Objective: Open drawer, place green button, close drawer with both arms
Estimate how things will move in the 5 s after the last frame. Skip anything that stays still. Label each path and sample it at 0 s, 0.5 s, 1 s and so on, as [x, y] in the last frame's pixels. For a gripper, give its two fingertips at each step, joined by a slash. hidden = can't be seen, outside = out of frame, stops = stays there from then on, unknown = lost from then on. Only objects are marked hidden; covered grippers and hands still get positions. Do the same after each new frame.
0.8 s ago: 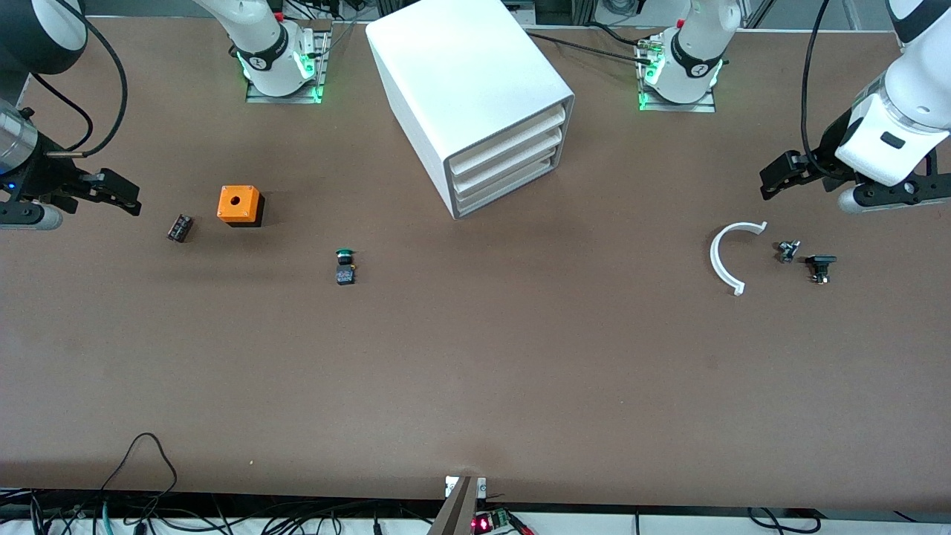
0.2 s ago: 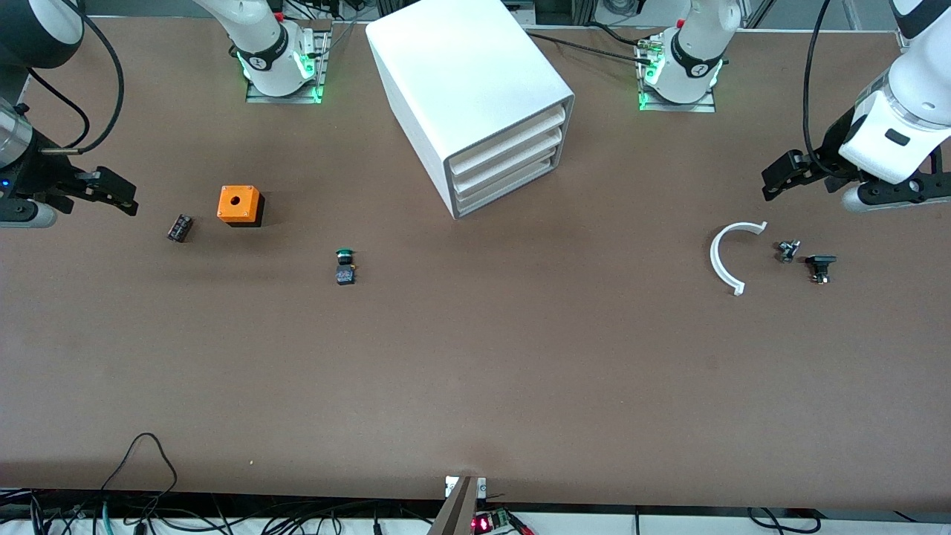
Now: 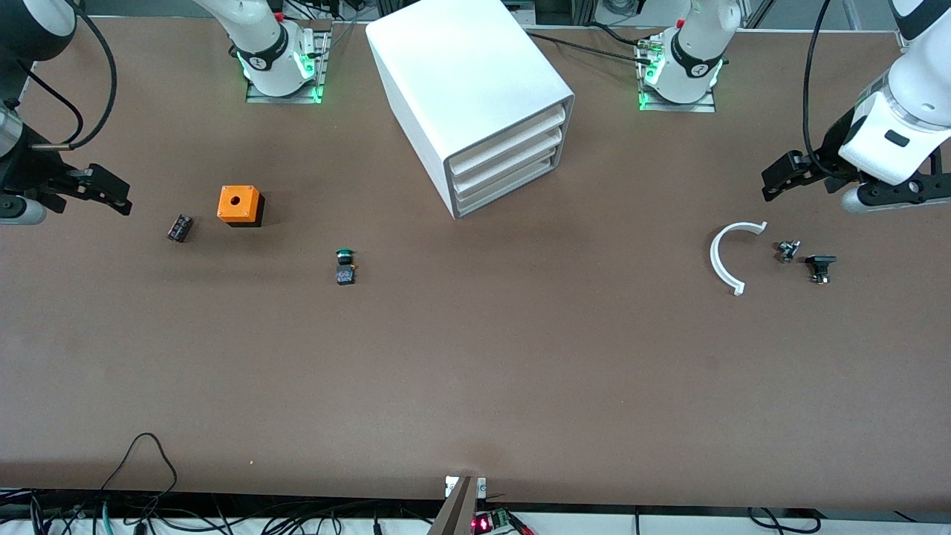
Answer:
white drawer: [480, 140] [480, 140] [480, 140] [480, 140] [480, 140] [480, 140] [497, 164] [515, 191] stops
robot's left gripper: [766, 196]/[824, 189] [742, 212]/[795, 207] [652, 210]/[692, 209] [555, 194]/[576, 200] [517, 170]/[537, 178] [509, 159]/[522, 164] [533, 195]/[538, 197] [552, 231]/[565, 234] [663, 276]/[687, 286] [782, 235]/[828, 255] [824, 199]/[886, 206]
robot's right gripper: [65, 208]/[125, 210] [68, 203]/[127, 206] [80, 187]/[137, 189] [125, 209]/[176, 209] [223, 248]/[270, 242] [298, 266]/[340, 260] [320, 274]/[358, 270] [338, 270]/[360, 268] [344, 281]/[361, 279] [376, 285]/[392, 273] [459, 259]/[467, 240]

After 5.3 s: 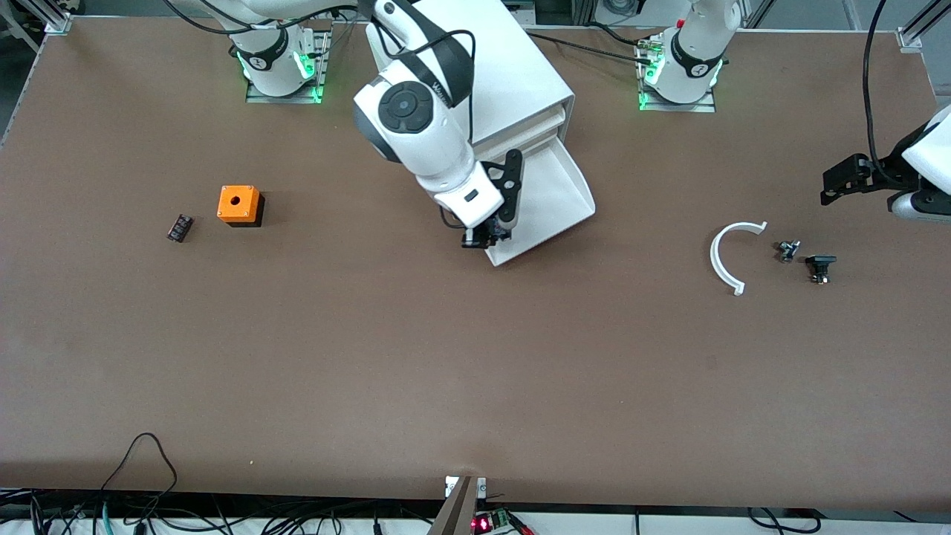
green push button: [477, 238] [511, 214] [521, 208] [525, 205] [525, 204] [525, 204] [525, 204] [516, 191] hidden hidden hidden
white drawer: [516, 193] [516, 193] [516, 193] [516, 193] [516, 193] [516, 193] [516, 193] [506, 179] [489, 153] [480, 140] [480, 140]
robot's left gripper: [824, 200]/[886, 206] [824, 200]/[886, 206] [824, 200]/[886, 206] [823, 201]/[885, 207] [792, 232]/[849, 235] [652, 280]/[694, 275] [556, 252]/[595, 249] [538, 238]/[575, 235] [515, 203]/[551, 204] [510, 183]/[546, 186] [551, 227]/[590, 223]
robot's right gripper: [490, 244]/[493, 225] [517, 221]/[514, 204] [525, 212]/[520, 196] [529, 211]/[522, 186] [515, 237]/[519, 198] [407, 306]/[439, 271] [309, 308]/[361, 296] [213, 257]/[270, 257] [110, 241]/[167, 252] [86, 238]/[144, 246] [81, 234]/[137, 241]

